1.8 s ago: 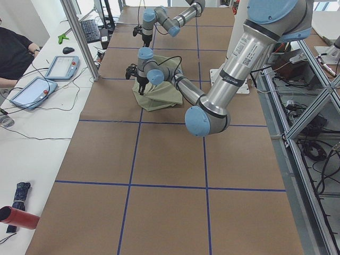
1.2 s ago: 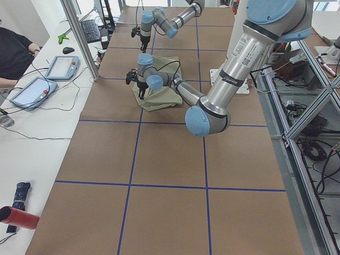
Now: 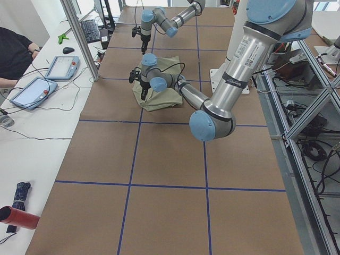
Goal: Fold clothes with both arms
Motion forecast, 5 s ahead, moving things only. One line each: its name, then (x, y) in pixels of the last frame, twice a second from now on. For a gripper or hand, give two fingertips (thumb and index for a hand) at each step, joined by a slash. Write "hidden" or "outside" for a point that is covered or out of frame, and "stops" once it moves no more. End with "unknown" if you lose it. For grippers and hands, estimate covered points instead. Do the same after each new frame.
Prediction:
olive green shirt: (158, 83) (158, 83) (158, 83) (158, 84) (157, 84) (156, 85) (152, 88) (146, 95) (138, 96) stops
hand on the left: (36, 48)/(39, 50) (36, 48)/(39, 50) (36, 48)/(39, 50) (36, 48)/(39, 50) (36, 48)/(39, 50) (36, 48)/(39, 50) (35, 48)/(39, 51) (35, 48)/(38, 51) (35, 48)/(38, 51) (20, 45)/(25, 49) (9, 43)/(15, 47)
hand on the right: (35, 52)/(32, 55) (34, 51)/(32, 54) (34, 50)/(31, 53) (34, 50)/(30, 53) (34, 50)/(31, 53) (34, 51)/(31, 53) (34, 50)/(30, 53) (33, 49)/(29, 52) (33, 50)/(30, 53) (19, 46)/(17, 51) (9, 43)/(7, 49)
robot's left gripper: (144, 100)/(146, 94) (165, 100)/(167, 89) (178, 104)/(178, 93) (178, 108)/(178, 98) (178, 103)/(178, 102) (179, 101)/(179, 101) (155, 112)/(155, 112) (121, 117)/(121, 117) (106, 113)/(106, 112) (103, 117)/(109, 111) (108, 119)/(116, 110)
robot's right gripper: (144, 55)/(145, 51) (148, 50)/(149, 43) (149, 49)/(150, 42) (149, 49)/(150, 42) (149, 49)/(150, 42) (149, 49)/(150, 42) (149, 49)/(150, 43) (149, 49)/(150, 43) (149, 49)/(150, 43) (150, 58)/(152, 52) (156, 71)/(161, 65)

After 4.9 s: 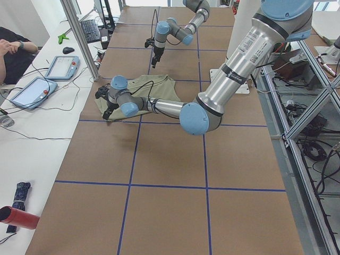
olive green shirt: (139, 97) (140, 97) (141, 96) (145, 93) (148, 91) (154, 88) (162, 85) stops
hand on the right: (9, 44)/(7, 50) (7, 42)/(5, 47) (6, 40)/(3, 44) (6, 40)/(2, 41) (6, 39)/(1, 39) (6, 40)/(1, 39) (6, 42)/(1, 45) (6, 40)/(1, 43) (6, 38)/(1, 42) stops
robot's right gripper: (154, 68)/(158, 62) (160, 74)/(164, 70) (160, 77)/(164, 73) (161, 77)/(162, 76) (163, 76)/(163, 75) (178, 68)/(178, 68) (190, 66)/(190, 66) (190, 67)/(192, 65) (178, 67)/(179, 60) (172, 77)/(172, 69) (173, 79)/(173, 74)

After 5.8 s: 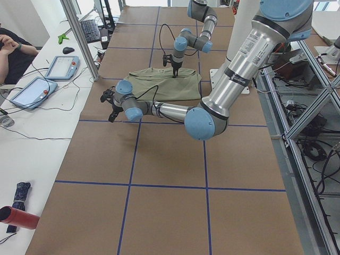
hand on the left: (12, 44)/(18, 45) (4, 41)/(3, 35) (6, 41)/(8, 39) (9, 41)/(14, 43) (9, 41)/(13, 43) (9, 42)/(12, 44) (9, 42)/(13, 44) (8, 43)/(12, 46) stops
hand on the right: (6, 38)/(1, 39) (5, 41)/(1, 40) (6, 46)/(2, 47) (8, 51)/(4, 52) (10, 51)/(5, 52) (10, 51)/(6, 52) (11, 51)/(6, 53) (10, 50)/(5, 52) (9, 49)/(4, 51) (8, 48)/(3, 50) (7, 47)/(3, 48)
robot's left gripper: (112, 121)/(120, 111) (113, 121)/(120, 111) (113, 121)/(120, 111) (113, 121)/(121, 111) (114, 121)/(121, 111) (120, 116)/(126, 105) (152, 105)/(155, 92) (178, 100)/(178, 88) (192, 101)/(190, 90) (195, 100)/(193, 89) (197, 99)/(195, 90)
robot's right gripper: (174, 78)/(174, 77) (174, 76)/(174, 76) (176, 70)/(176, 70) (174, 68)/(174, 67) (173, 69)/(172, 65) (174, 64)/(174, 57) (178, 61)/(180, 56) (179, 61)/(182, 57) stops

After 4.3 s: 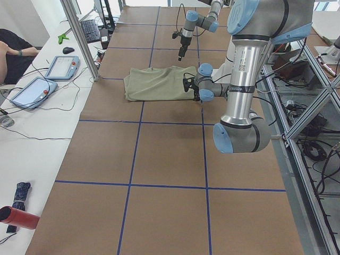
robot's left gripper: (194, 100)/(192, 89) (196, 100)/(194, 90) (197, 99)/(195, 90) (196, 96)/(195, 93) (196, 93)/(196, 93) (196, 91)/(196, 91) (197, 90)/(197, 90) (197, 90)/(197, 89) (197, 90)/(197, 89) (197, 89)/(197, 89) (202, 80)/(202, 80)
robot's right gripper: (179, 61)/(183, 57) (180, 61)/(183, 57) (180, 61)/(183, 57) (181, 62)/(184, 59) (185, 66)/(191, 62) (189, 70)/(195, 66) (189, 72)/(194, 69) (190, 73)/(193, 70) (191, 72)/(192, 71) (191, 70)/(191, 70) (195, 58)/(195, 58)

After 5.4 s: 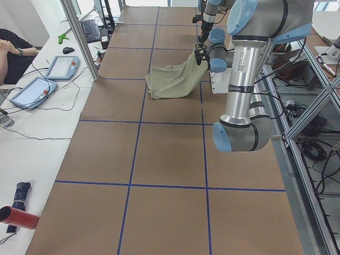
olive green shirt: (177, 78) (175, 80) (172, 81) (170, 82) (170, 82) (168, 82) stops
robot's left gripper: (209, 69)/(209, 69) (197, 71)/(197, 71) (176, 78)/(176, 78) (168, 87)/(168, 87) (166, 91)/(166, 91) (162, 91)/(162, 91) (160, 93)/(161, 87) (152, 94)/(156, 84) stops
robot's right gripper: (201, 48)/(201, 47) (192, 51)/(192, 51) (175, 58)/(176, 57) (165, 66)/(166, 65) (161, 69)/(162, 68) (159, 66)/(159, 66) (157, 69)/(160, 66) (163, 71)/(168, 65) (172, 77)/(175, 70) (171, 79)/(173, 71) (163, 76)/(166, 68)

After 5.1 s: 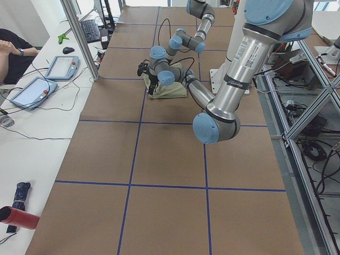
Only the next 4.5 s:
olive green shirt: (166, 82) (166, 82) (166, 82) (166, 82) (166, 82) (162, 84) (158, 86) stops
robot's left gripper: (151, 94)/(155, 84) (151, 95)/(155, 85) (154, 95)/(157, 85) (163, 97)/(165, 88) (161, 99)/(163, 90) (144, 103)/(146, 95) (132, 103)/(134, 95) (132, 98)/(136, 89) (128, 106)/(136, 96) (122, 135)/(134, 124)
robot's right gripper: (159, 75)/(162, 67) (143, 69)/(147, 61) (139, 66)/(142, 58) (140, 63)/(143, 56) (140, 62)/(143, 55) (140, 62)/(144, 55) (141, 62)/(144, 55) (140, 57)/(143, 50) (143, 32)/(143, 27) (158, 12)/(156, 7)

